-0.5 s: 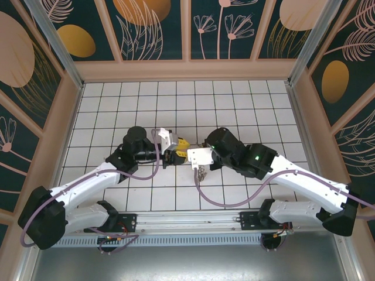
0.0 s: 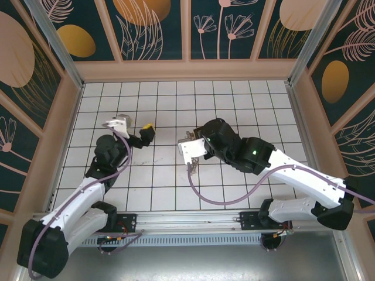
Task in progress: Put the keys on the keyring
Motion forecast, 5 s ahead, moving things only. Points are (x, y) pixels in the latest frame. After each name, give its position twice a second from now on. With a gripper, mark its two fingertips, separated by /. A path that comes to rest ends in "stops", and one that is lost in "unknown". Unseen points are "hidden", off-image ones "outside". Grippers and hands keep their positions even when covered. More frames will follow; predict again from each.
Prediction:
metal keyring disc with tagged keys: (192, 153) (178, 162) (164, 171) (152, 179) (159, 181) stops
robot's left gripper: (132, 120)/(151, 124) (96, 129)/(112, 120) (89, 138)/(108, 129) (90, 145)/(108, 135) (88, 152)/(104, 138) (84, 143)/(102, 132) (97, 140)/(118, 135) (101, 135)/(122, 133) (101, 125)/(122, 123) stops
robot's right gripper: (196, 132)/(196, 132) (146, 142)/(146, 142) (148, 165)/(148, 165) (181, 182)/(181, 182) (196, 189)/(195, 186) (207, 183)/(209, 163) (240, 118)/(267, 108) (253, 137)/(275, 138) (251, 133)/(273, 132) (251, 126)/(272, 127) (253, 126)/(272, 128)

